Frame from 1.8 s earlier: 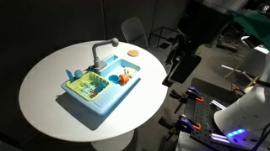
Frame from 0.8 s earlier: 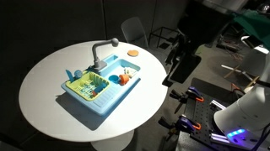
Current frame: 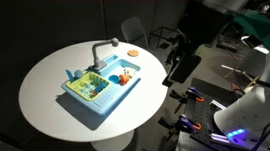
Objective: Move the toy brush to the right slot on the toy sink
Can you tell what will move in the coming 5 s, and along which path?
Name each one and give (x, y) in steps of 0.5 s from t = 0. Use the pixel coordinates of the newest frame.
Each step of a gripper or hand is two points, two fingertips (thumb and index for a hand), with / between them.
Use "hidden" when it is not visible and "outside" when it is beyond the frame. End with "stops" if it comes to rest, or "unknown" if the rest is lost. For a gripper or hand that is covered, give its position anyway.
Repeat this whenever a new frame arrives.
gripper: (169, 64)/(166, 84) (169, 64)/(166, 84) (169, 64)/(166, 84) (169, 64)/(166, 84) (169, 64)/(166, 84) (169, 64)/(166, 84) (169, 64)/(166, 84) (169, 64)/(166, 84) (169, 64)/(166, 84) (166, 59)/(163, 78) (142, 39)/(141, 56)

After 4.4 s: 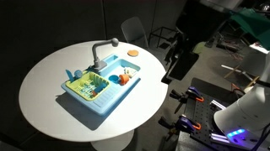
gripper: (168, 62)/(165, 82) (147, 43)/(145, 60) (122, 33)/(124, 49) (114, 35)/(118, 49) (114, 35)/(118, 49) (109, 33)/(114, 48) (98, 35)/(108, 48) (94, 39)/(106, 51) (93, 45)/(104, 54) (95, 45)/(106, 54) (93, 47)/(104, 55)

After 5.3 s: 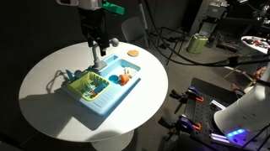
blue toy knife: (70, 76) (70, 76) (70, 76) (70, 76) (70, 76) (70, 76) (70, 76) (70, 76) (70, 76) (70, 76) (66, 82)
operator's hand: (256, 75)/(254, 78) (258, 72)/(256, 76) (254, 78)/(251, 82) (250, 84)/(247, 88) (249, 84)/(246, 88) outside outside outside outside outside outside
gripper: (93, 47)/(104, 55) (97, 49)/(108, 56) (94, 52)/(105, 60) (86, 59)/(98, 67) (83, 61)/(94, 68) (79, 62)/(91, 69) (79, 66)/(91, 72) (79, 67)/(91, 74) (78, 71)/(90, 77) (78, 73)/(91, 78) (82, 76)/(88, 78)

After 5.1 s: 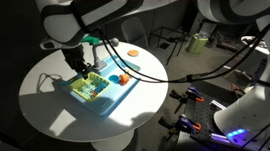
blue toy brush: (79, 77) (79, 76) (74, 72) (68, 67) (62, 62) (61, 49) (61, 34) (73, 23) (90, 19) (105, 25) (115, 30)
operator's hand: outside outside outside outside (256, 77)/(252, 81) (257, 70)/(253, 74) (258, 62)/(253, 65) (256, 56)/(251, 60) (256, 54)/(251, 58) outside outside
gripper: (83, 76)/(87, 78) (83, 76)/(87, 78) (81, 74)/(85, 76) (76, 70)/(80, 72) (68, 61)/(73, 63) (62, 47)/(67, 50) (65, 32)/(69, 36) (80, 22)/(84, 26) (98, 19)/(100, 22) (112, 25)/(114, 28) (120, 34)/(122, 38)

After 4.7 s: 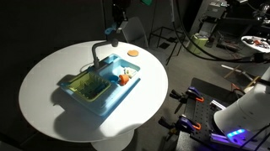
blue toy brush: (111, 29) (118, 32) (124, 34) (125, 36) (120, 40) (114, 45) (114, 49) (114, 53) (115, 54) (114, 56) (114, 57)
operator's hand: outside outside (238, 62)/(233, 65) (234, 64)/(229, 69) (234, 70)/(229, 74) (235, 73)/(229, 78) (236, 76)/(230, 79) (236, 76)/(230, 80) (235, 77)/(229, 80) (235, 76)/(229, 81) (239, 72)/(233, 77)
gripper: (117, 30)/(118, 33) (123, 35)/(124, 38) (130, 34)/(131, 37) (129, 36)/(132, 38) (125, 40)/(127, 41) (118, 45)/(121, 46) (117, 48)/(120, 49) (117, 51)/(120, 52) (118, 51)/(121, 52) (116, 50)/(121, 52) (113, 47)/(123, 51)

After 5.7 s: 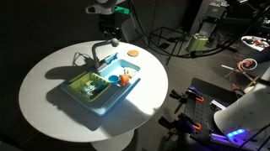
operator's hand: (245, 63)/(240, 69) (255, 59)/(249, 63) (262, 60)/(256, 63) outside outside outside outside outside outside outside outside
gripper: (107, 40)/(117, 45) (97, 22)/(104, 31) (93, 16)/(94, 28) (92, 12)/(89, 25) (96, 1)/(90, 15) outside/(102, 12) (131, 11)/(120, 21) (148, 27)/(139, 34) (163, 34)/(155, 40) (163, 35)/(155, 43) (155, 30)/(146, 39)

